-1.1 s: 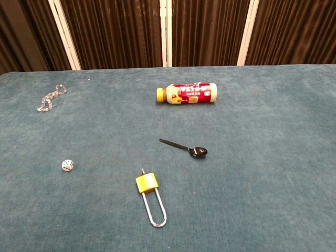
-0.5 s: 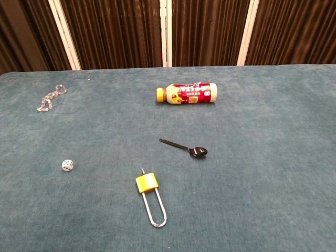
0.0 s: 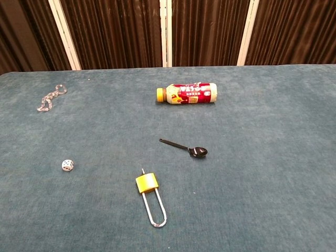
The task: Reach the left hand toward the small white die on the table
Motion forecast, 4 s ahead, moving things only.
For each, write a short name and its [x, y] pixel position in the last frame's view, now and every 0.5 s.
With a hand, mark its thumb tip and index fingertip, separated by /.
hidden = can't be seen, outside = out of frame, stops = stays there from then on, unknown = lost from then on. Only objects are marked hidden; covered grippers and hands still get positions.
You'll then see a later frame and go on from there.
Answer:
small white die: [68, 165] [68, 165] [68, 165] [68, 165] [68, 158] [71, 137] [70, 128] [47, 119] [47, 118]
left robot hand: outside [30, 150]/[42, 122] [57, 164]/[64, 146] [63, 171]/[70, 156] [67, 161]/[73, 155] [65, 131]/[73, 118] [53, 94]/[65, 51] [36, 104]/[49, 56] outside

